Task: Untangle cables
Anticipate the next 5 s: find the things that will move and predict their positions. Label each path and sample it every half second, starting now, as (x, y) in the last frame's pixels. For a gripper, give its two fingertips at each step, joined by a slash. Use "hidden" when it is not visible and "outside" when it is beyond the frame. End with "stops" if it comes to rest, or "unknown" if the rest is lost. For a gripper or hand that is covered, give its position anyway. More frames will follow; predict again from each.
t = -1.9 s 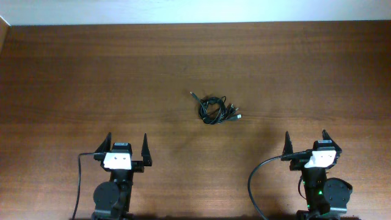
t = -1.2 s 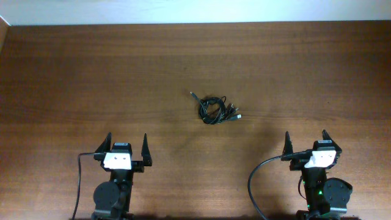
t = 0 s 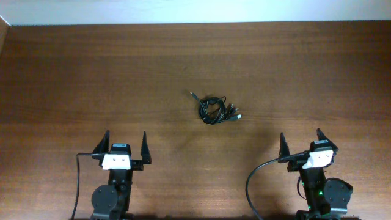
black cable bundle: (215, 110) (215, 110) (215, 110) (215, 110) (215, 110) (213, 116) (208, 126) (206, 131) (205, 130) (204, 128) (203, 126)
robot's left gripper: (108, 131)/(143, 132) (83, 120)/(128, 124) (128, 85)/(162, 91) (161, 104)/(161, 104) (154, 99)/(155, 99) (142, 103)/(146, 103) (143, 102)/(145, 102) (145, 104)/(148, 103) stops
robot's right gripper: (284, 134)/(317, 130) (311, 136)/(358, 127) (287, 99)/(318, 93) (252, 100)/(252, 100) (213, 109)/(228, 108) (216, 113)/(227, 112) (208, 127)/(218, 128) (203, 127)/(217, 122) (210, 124)/(215, 120) (203, 119)/(213, 106) (206, 112)/(206, 111)

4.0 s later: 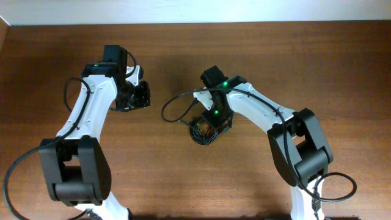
black cable bundle: (205, 130) (204, 128) (203, 126) (203, 123) (201, 126) (201, 127) (195, 112) (186, 110) (182, 111) (182, 111) (169, 122)
robot's left gripper: (145, 104)/(149, 103) (145, 104)/(149, 103) (145, 104)/(149, 103) (133, 104)/(138, 102) (132, 104)/(138, 102) (145, 99)/(150, 97) (156, 91)/(165, 89) (172, 91)/(179, 83) (171, 104)/(178, 90) (179, 95)/(179, 95) (166, 108)/(166, 108)
robot's right gripper: (210, 124)/(215, 120) (203, 119)/(213, 106) (206, 112)/(206, 111) (182, 122)/(191, 114) (197, 138)/(201, 130) (182, 130)/(182, 130) (183, 111)/(183, 111) (178, 113)/(178, 113) (177, 115)/(177, 115) (177, 116)/(177, 116) (189, 111)/(192, 107)

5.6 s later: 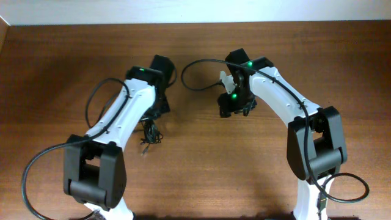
black cable bundle: (151, 133) (162, 123) (162, 122) (180, 133) (180, 133) (180, 133) (180, 133) (180, 134) (178, 130) (177, 126) (181, 122)
robot's left gripper: (148, 116)/(148, 116) (170, 109)/(188, 105) (154, 111)/(159, 111) (182, 117)/(185, 117) (179, 122)/(179, 122) (163, 115)/(168, 115) (183, 129)/(188, 129) (186, 133)/(189, 133) (186, 135)/(190, 135) (184, 136)/(184, 136) (186, 118)/(186, 118)
robot's right gripper: (222, 115)/(236, 112) (251, 109)/(271, 109) (251, 111)/(272, 111) (249, 111)/(274, 112) (233, 121)/(233, 121) (196, 131)/(205, 131) (210, 118)/(220, 122) (217, 117)/(227, 121) (216, 117)/(227, 121) (215, 121)/(230, 127) (197, 122)/(200, 124)

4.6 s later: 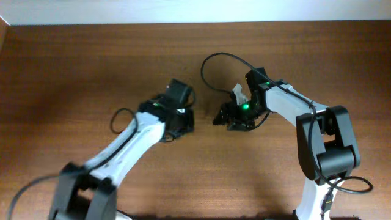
black cable bundle: (177, 125) (182, 121) (188, 119) (190, 121) (190, 123) (193, 125) (195, 125) (195, 125) (195, 125) stops
robot's left gripper: (184, 127)/(184, 127) (189, 119)/(189, 119) (189, 120)/(189, 120) (192, 115)/(192, 115) (153, 125)/(169, 121) (152, 120)/(169, 117) (155, 111)/(169, 109) (177, 123)/(185, 122) (176, 122)/(179, 122) (173, 119)/(175, 119) (171, 119)/(177, 118)
robot's right gripper: (214, 123)/(228, 129) (195, 121)/(197, 122) (194, 115)/(194, 115) (203, 115)/(203, 115) (208, 115)/(210, 116) (200, 116)/(206, 118) (209, 121)/(217, 122) (211, 124)/(215, 124) (224, 142)/(226, 142) (207, 119)/(218, 120) (201, 125)/(211, 123)

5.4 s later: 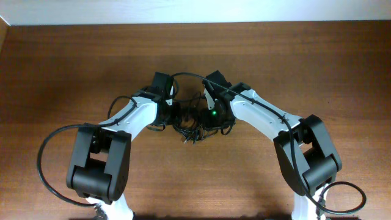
black cable bundle: (192, 122) (190, 121) (188, 119) (187, 118) (186, 117) (187, 117) (188, 116) (191, 119) (193, 123) (196, 125) (200, 122)
robot's left gripper: (172, 119)/(175, 119) (172, 119)/(174, 119) (173, 119)/(174, 119) (169, 118)/(169, 117) (168, 118)/(170, 117) (168, 104)/(168, 104) (170, 106)/(170, 106) (183, 115)/(183, 115) stops
robot's right gripper: (204, 128)/(210, 127) (205, 127)/(208, 127) (195, 136)/(196, 136) (203, 131)/(203, 131) (208, 131)/(219, 131) (213, 128)/(227, 128) (215, 104)/(231, 114) (216, 106)/(221, 111) (209, 113)/(215, 117) (220, 111)/(220, 111) (224, 116)/(244, 125)

